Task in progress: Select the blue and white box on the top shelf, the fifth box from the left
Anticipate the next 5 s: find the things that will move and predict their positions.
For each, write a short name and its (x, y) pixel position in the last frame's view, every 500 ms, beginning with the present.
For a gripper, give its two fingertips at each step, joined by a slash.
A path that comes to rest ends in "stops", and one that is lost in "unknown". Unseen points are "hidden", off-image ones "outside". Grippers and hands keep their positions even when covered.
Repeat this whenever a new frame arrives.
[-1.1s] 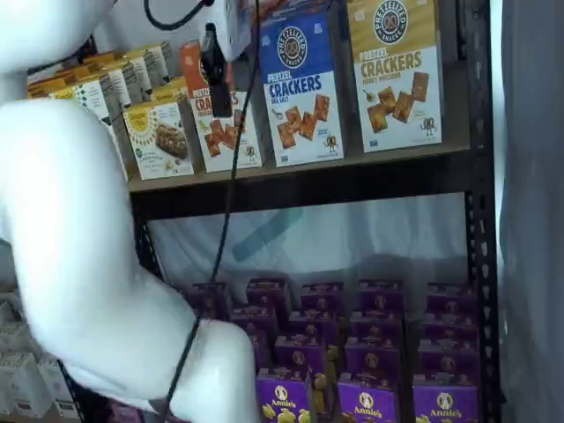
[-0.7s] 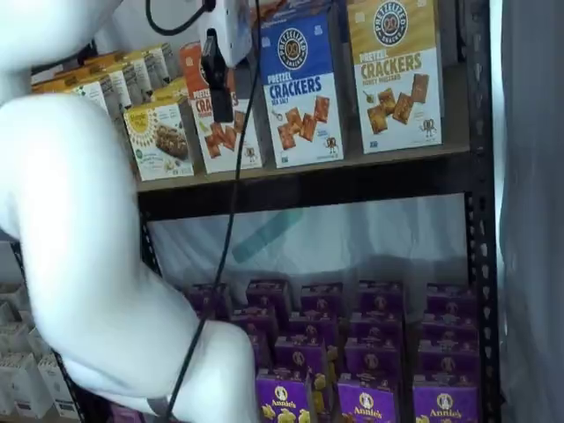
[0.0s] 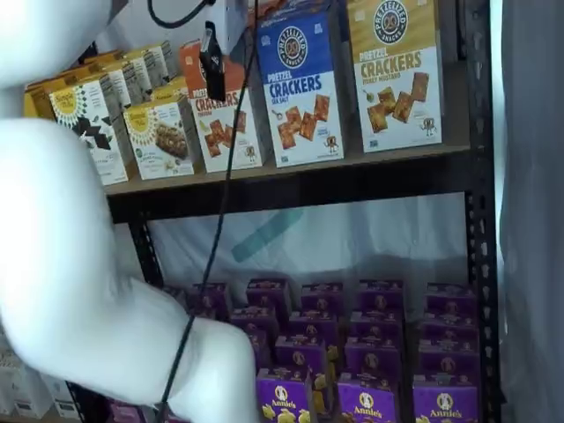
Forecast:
robot gripper: (217, 100)/(222, 93) (220, 75)/(226, 70) (227, 54)/(232, 51) (240, 47)/(246, 42) (254, 46)/(260, 40) (262, 47)/(267, 40) (259, 38)/(266, 30) (265, 41)/(273, 33) (272, 47)/(280, 38) (278, 51)/(286, 42) (282, 52)/(289, 44)

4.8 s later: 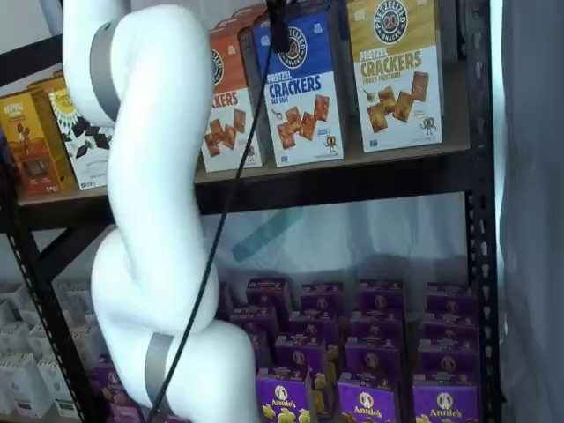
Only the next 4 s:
blue and white cracker box: (302, 87) (302, 87) (302, 87) (302, 88) (301, 88) (294, 89) (284, 98) (275, 117) (272, 140)
robot gripper: (281, 51)/(289, 42) (282, 54)/(289, 46) (283, 58)/(290, 50) (284, 59)/(290, 53) (283, 57)/(288, 51) (276, 56)/(282, 50) (264, 63)/(270, 56) (252, 82)/(259, 73) (247, 106)/(254, 96)

